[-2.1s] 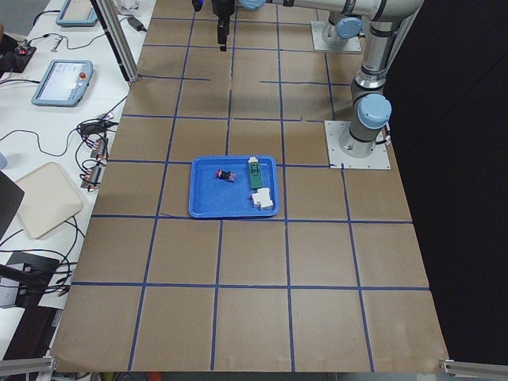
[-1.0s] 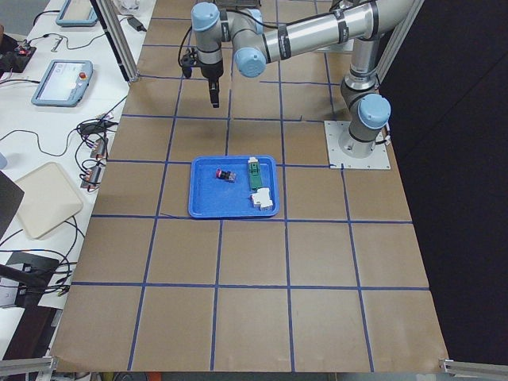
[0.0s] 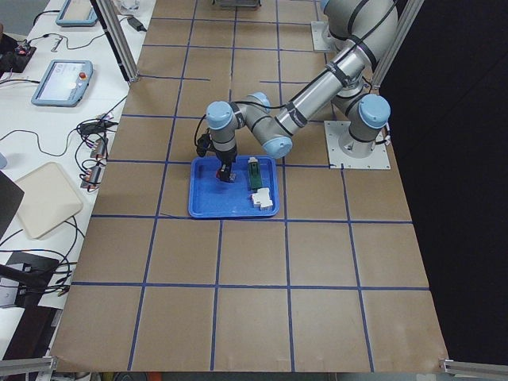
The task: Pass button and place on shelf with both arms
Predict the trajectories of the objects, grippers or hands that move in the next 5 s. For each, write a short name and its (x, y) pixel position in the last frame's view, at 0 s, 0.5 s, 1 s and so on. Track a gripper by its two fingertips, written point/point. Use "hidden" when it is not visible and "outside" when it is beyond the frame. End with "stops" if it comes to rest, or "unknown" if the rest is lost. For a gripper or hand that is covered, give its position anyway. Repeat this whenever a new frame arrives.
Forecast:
red and black push button: (226, 175) (225, 177) (224, 177) (219, 161) hidden hidden hidden hidden hidden hidden hidden
robot's left gripper: (229, 182)/(234, 164) (228, 190)/(234, 173) (229, 187)/(232, 179) (220, 175)/(226, 169) (216, 129)/(224, 125) (210, 74)/(218, 71) (212, 35)/(221, 34) (217, 12)/(226, 10) outside outside outside

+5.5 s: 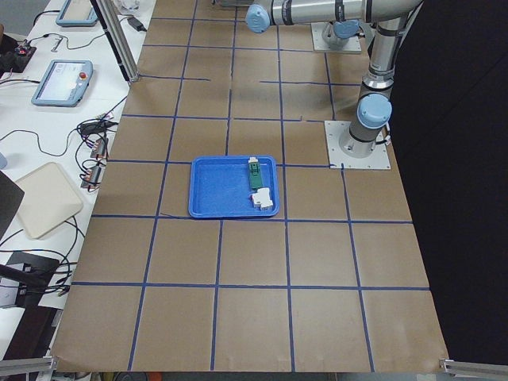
robot's left gripper: outside outside outside outside (214, 6)/outside (220, 36)/(232, 23) (233, 56)/(241, 39) (247, 63)/(248, 47) (246, 63)/(247, 47) (248, 67)/(249, 51) (239, 66)/(240, 50)

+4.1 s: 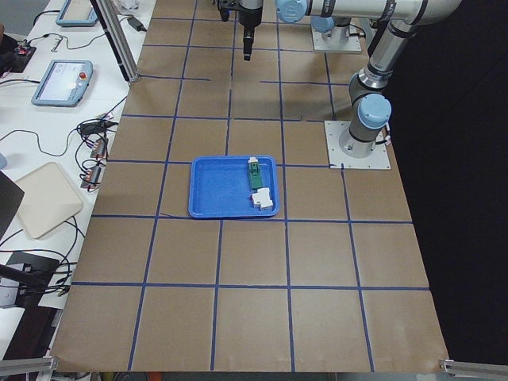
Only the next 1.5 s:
robot's left gripper: (247, 63)/(248, 47) (247, 67)/(248, 52) (235, 64)/(236, 49) (232, 63)/(234, 48)

